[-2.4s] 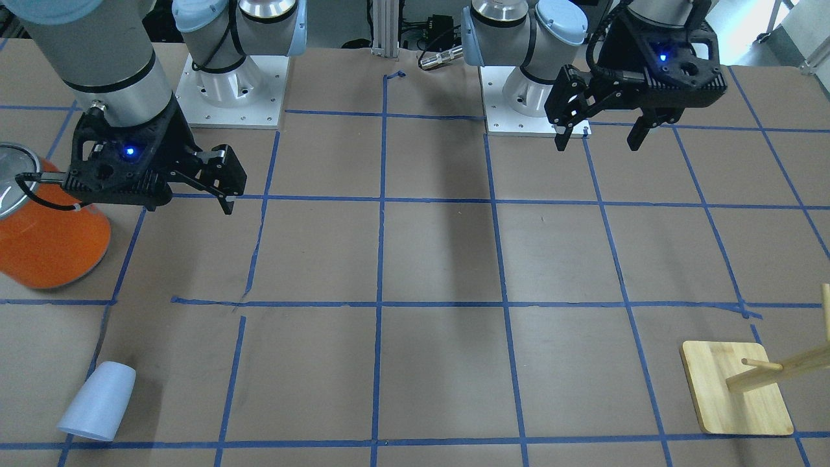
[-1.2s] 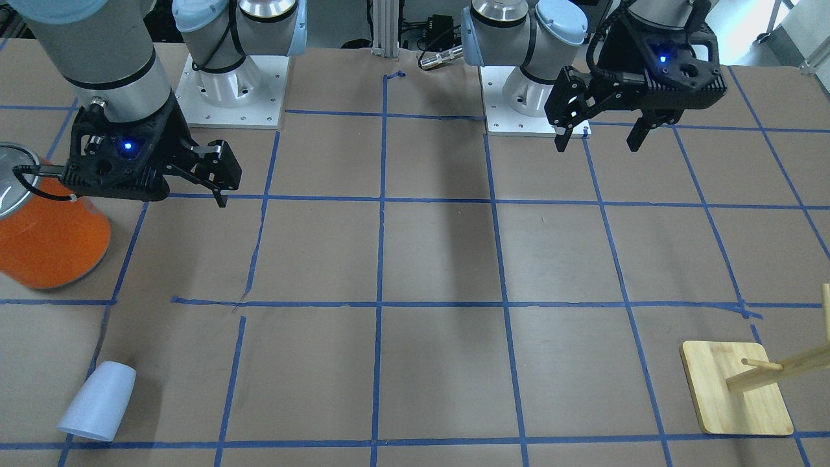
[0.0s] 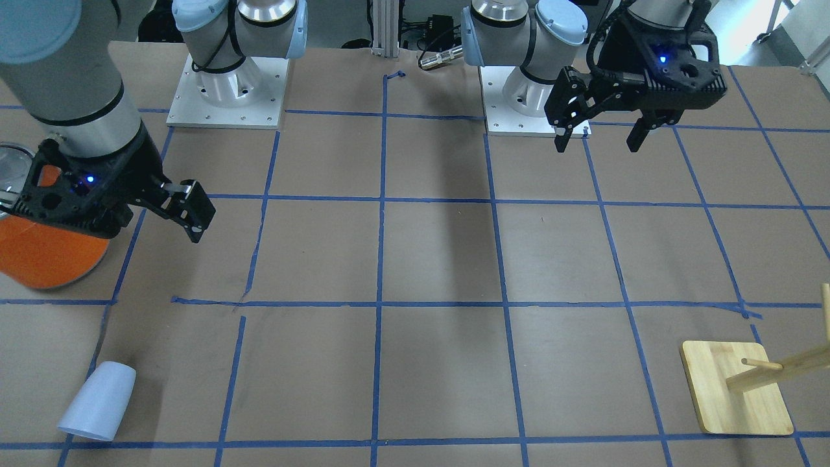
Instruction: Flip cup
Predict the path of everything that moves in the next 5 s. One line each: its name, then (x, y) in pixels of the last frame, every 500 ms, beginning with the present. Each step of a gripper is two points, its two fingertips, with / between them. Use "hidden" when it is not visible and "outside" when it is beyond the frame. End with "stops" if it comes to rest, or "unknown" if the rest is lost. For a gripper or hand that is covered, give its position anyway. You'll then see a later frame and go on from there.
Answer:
light blue cup: (99, 401) (99, 401) (99, 401) (99, 401) (99, 401) (116, 403) (162, 409) (208, 415) (308, 380) (388, 349) (409, 335)
robot's right gripper: (195, 236)/(130, 221) (145, 319)/(86, 302) (136, 382)/(82, 365) (120, 399)/(68, 381) (125, 407)/(75, 389) (121, 415)/(71, 398) (119, 417)/(72, 407) (224, 399)/(170, 414) (347, 354)/(319, 390) (398, 331)/(396, 370) (418, 317)/(425, 353)

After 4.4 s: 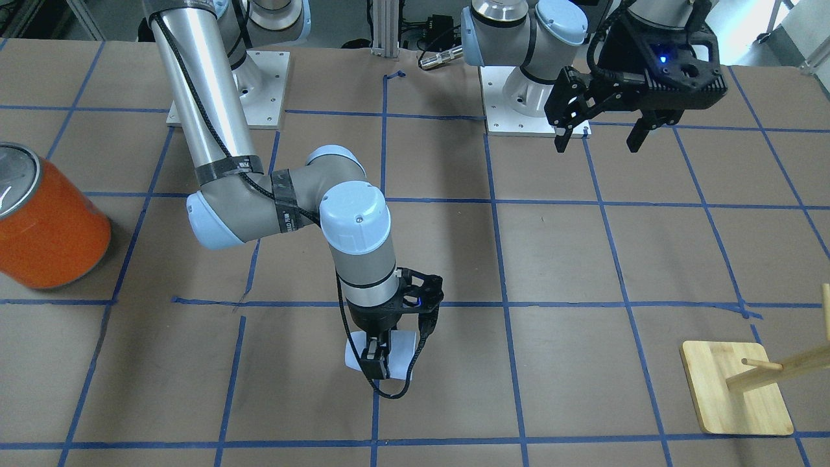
light blue cup: (381, 353) (403, 339) (417, 329) (420, 326) (423, 324) (427, 322) stops
robot's left gripper: (626, 149)/(560, 150) (626, 149)/(560, 150) (626, 149)/(560, 150) (626, 149)/(560, 150) (625, 150)/(559, 150) (624, 149)/(559, 149) (603, 178)/(545, 170) (534, 253)/(489, 239) (486, 287)/(452, 273) (466, 295)/(438, 282) (464, 302)/(440, 294)
robot's right gripper: (390, 335)/(381, 373) (415, 321)/(421, 358) (416, 310)/(424, 345) (420, 307)/(427, 343) (418, 303)/(426, 346) (389, 315)/(371, 361) (274, 298)/(213, 320) (191, 253)/(125, 249) (169, 219)/(99, 212) stops

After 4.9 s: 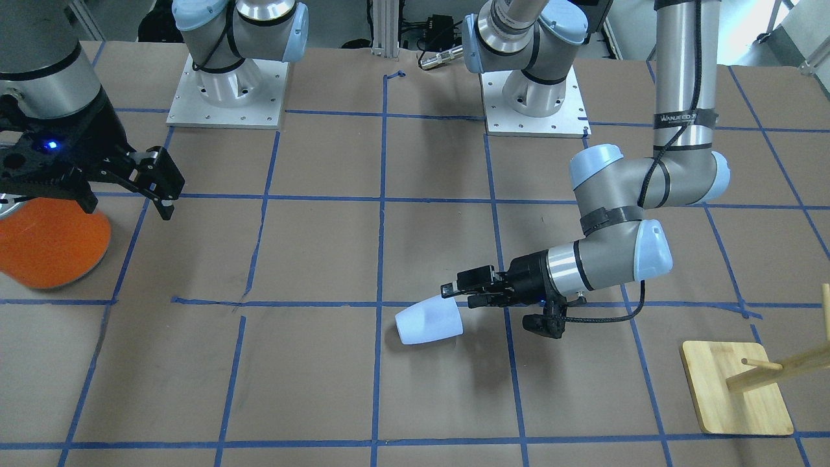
light blue cup: (429, 320) (428, 321) (427, 321) (426, 322) (457, 334) (489, 347) (533, 354) (593, 351) (593, 355) stops
robot's left gripper: (466, 302)/(440, 292) (458, 302)/(436, 300) (445, 306)/(427, 308) (430, 314)/(417, 314) (422, 316)/(421, 316) (442, 329)/(441, 329) (520, 345)/(518, 345) (581, 339)/(578, 339) (582, 351)/(578, 351) (597, 349)/(563, 348) (587, 317)/(533, 314)
robot's right gripper: (167, 215)/(97, 209) (170, 214)/(99, 208) (171, 215)/(101, 209) (173, 217)/(104, 211) (178, 213)/(109, 207) (198, 192)/(129, 188) (198, 185)/(128, 181) stops

